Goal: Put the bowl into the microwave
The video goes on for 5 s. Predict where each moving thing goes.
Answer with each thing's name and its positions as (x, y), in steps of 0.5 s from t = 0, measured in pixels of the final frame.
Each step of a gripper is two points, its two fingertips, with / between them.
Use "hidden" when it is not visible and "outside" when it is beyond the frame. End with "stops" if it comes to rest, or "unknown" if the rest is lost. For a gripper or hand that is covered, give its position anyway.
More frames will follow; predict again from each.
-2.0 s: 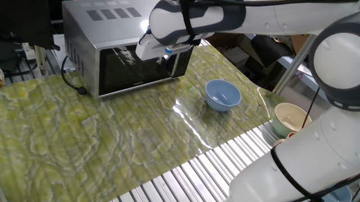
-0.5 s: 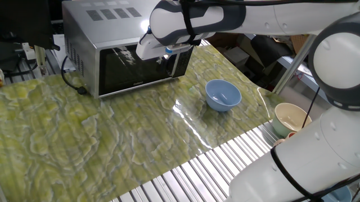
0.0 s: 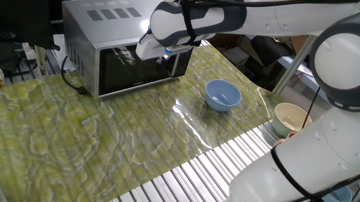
gripper: (159, 71)/(159, 71) (158, 71)/(158, 71) (159, 71)/(159, 71) (161, 70)/(161, 70) (166, 69)/(166, 69) (166, 70)/(166, 70) (169, 74)/(169, 74) (179, 71)/(179, 71) (184, 71)/(184, 71) (186, 68)/(186, 68) (187, 66)/(187, 66)

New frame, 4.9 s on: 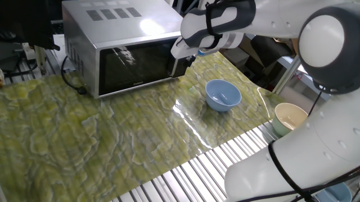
gripper: (187, 66)/(187, 66) (188, 66)/(188, 66) (188, 66)/(188, 66) (189, 66)/(189, 66) (191, 62)/(191, 62) (189, 59)/(189, 59) (189, 59)/(189, 59) (189, 59)/(189, 59) (189, 59)/(189, 59) (190, 56)/(175, 61) (187, 56)/(173, 60)

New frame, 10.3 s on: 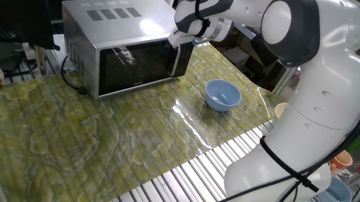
gripper: (187, 49)/(172, 54) (187, 49)/(172, 54) (187, 49)/(172, 54) (187, 49)/(172, 54) (187, 49)/(172, 54) (187, 49)/(172, 54) (181, 53)/(179, 53) (183, 55)/(182, 56) stops

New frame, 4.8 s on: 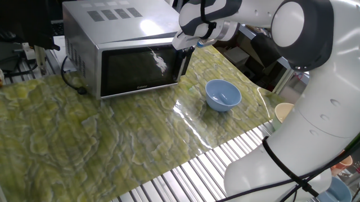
gripper: (185, 57)/(184, 57) (185, 57)/(184, 57) (187, 56)/(184, 57) (198, 52)/(182, 56) (200, 52)/(184, 56) (199, 45)/(182, 49) (197, 45)/(180, 48) (197, 45)/(180, 49) (198, 44)/(181, 48) (199, 34)/(181, 38) (196, 29)/(179, 32)

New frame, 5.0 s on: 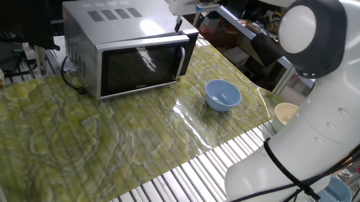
gripper: (196, 28)/(178, 32) (190, 27)/(172, 30) (185, 26)/(167, 29) (183, 27)/(165, 29) (179, 28)/(162, 30) (175, 30)/(158, 31) (174, 32)/(156, 34) (175, 34)/(157, 35) (175, 35)/(158, 36) (175, 36)/(157, 37) (178, 40)/(161, 41)

